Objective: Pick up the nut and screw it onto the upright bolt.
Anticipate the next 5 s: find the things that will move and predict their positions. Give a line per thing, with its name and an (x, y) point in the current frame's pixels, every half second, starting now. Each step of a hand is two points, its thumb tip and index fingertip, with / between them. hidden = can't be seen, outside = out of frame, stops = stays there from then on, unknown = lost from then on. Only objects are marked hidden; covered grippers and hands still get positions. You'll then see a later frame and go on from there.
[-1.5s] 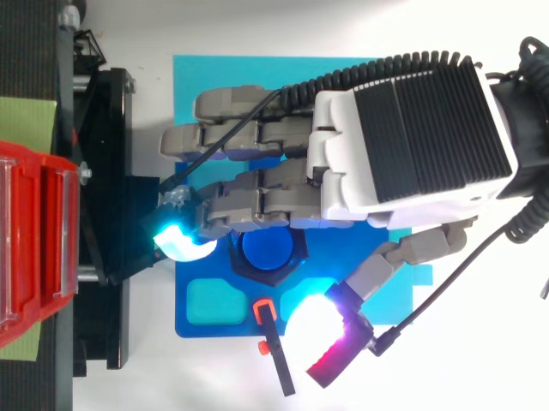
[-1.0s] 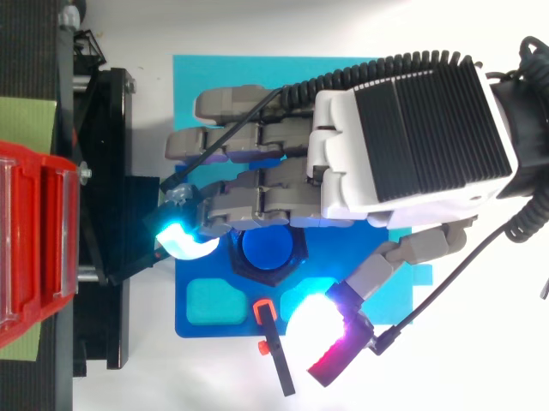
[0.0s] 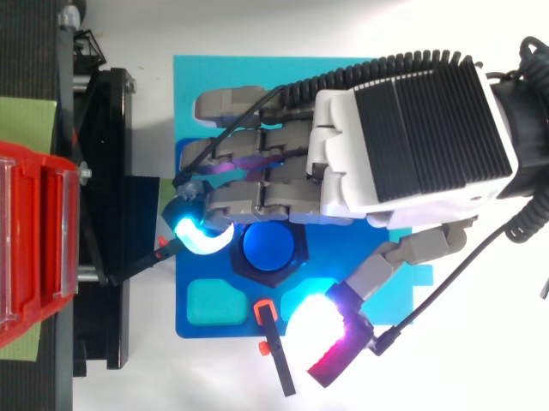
five-fingered robot hand: (303, 344)/(209, 242) (301, 341)/(215, 242) (299, 339)/(220, 241) (298, 338)/(221, 240) (298, 339)/(221, 239) (299, 334)/(226, 236) (301, 302)/(251, 213) (306, 277)/(278, 199) (315, 267)/(298, 196) (320, 263)/(278, 192) (318, 301)/(215, 237)

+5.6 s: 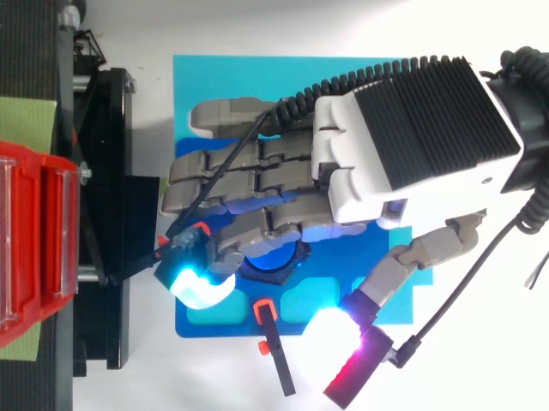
five-fingered robot hand: (319, 360)/(206, 297) (298, 349)/(192, 282) (299, 339)/(200, 273) (299, 328)/(209, 263) (299, 318)/(217, 254) (310, 269)/(246, 213) (329, 249)/(283, 196) (332, 265)/(266, 208) (314, 318)/(213, 256) (297, 351)/(190, 285) (275, 343)/(184, 277)

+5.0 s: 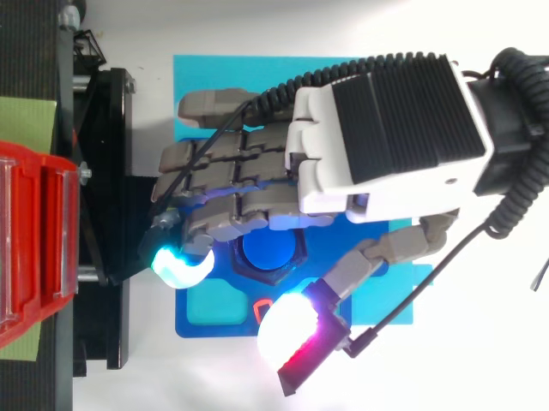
five-fingered robot hand: (275, 343)/(184, 277) (274, 336)/(189, 275) (278, 344)/(193, 282) (278, 329)/(196, 269) (281, 308)/(207, 251) (287, 289)/(223, 231) (297, 271)/(240, 208) (313, 250)/(290, 195) (335, 230)/(298, 182) (336, 239)/(216, 176) (318, 305)/(194, 239)

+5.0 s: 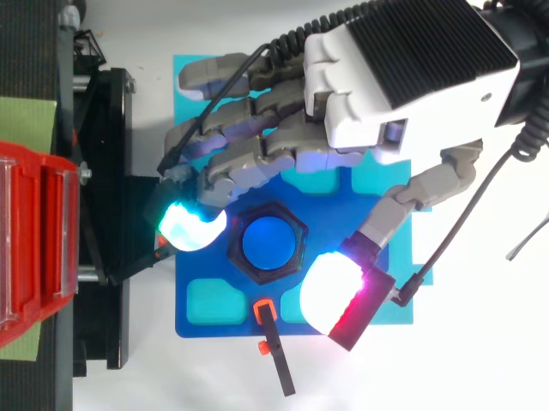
five-fingered robot hand: (318, 305)/(194, 239) (318, 305)/(200, 241) (323, 302)/(210, 241) (323, 296)/(217, 234) (323, 290)/(224, 228) (325, 277)/(240, 214) (333, 257)/(272, 201) (339, 254)/(286, 205) (332, 273)/(249, 216) (324, 292)/(211, 227) (316, 303)/(188, 233)

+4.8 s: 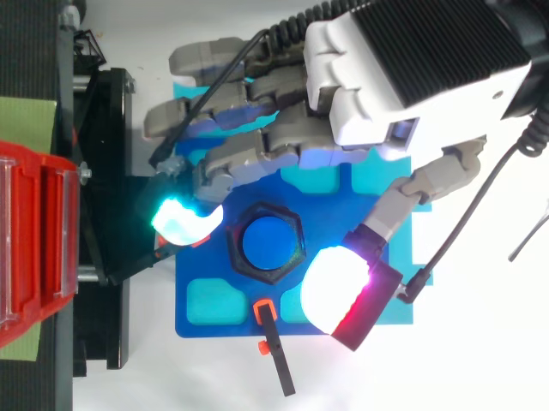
five-fingered robot hand: (320, 303)/(189, 234) (311, 302)/(188, 232) (304, 302)/(188, 232) (307, 306)/(194, 236) (307, 306)/(195, 236) (307, 311)/(195, 241) (307, 318)/(194, 248) (307, 319)/(195, 249) (308, 318)/(196, 249) (308, 318)/(196, 249) (309, 314)/(199, 244)

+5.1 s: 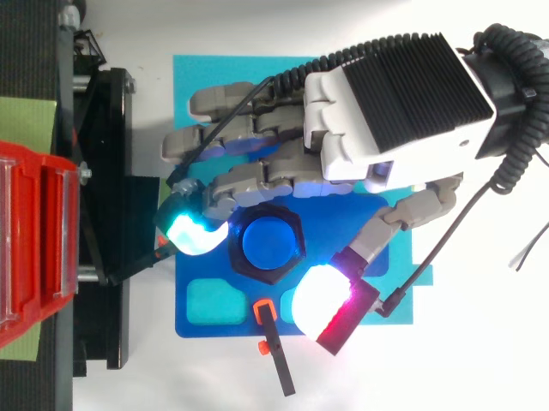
five-fingered robot hand: (309, 313)/(200, 243) (312, 297)/(215, 230) (315, 282)/(230, 216) (320, 276)/(237, 210) (326, 283)/(234, 217) (333, 290)/(231, 223) (318, 307)/(208, 239) (302, 319)/(200, 258) (298, 319)/(196, 258) (298, 308)/(201, 249) (298, 301)/(205, 243)

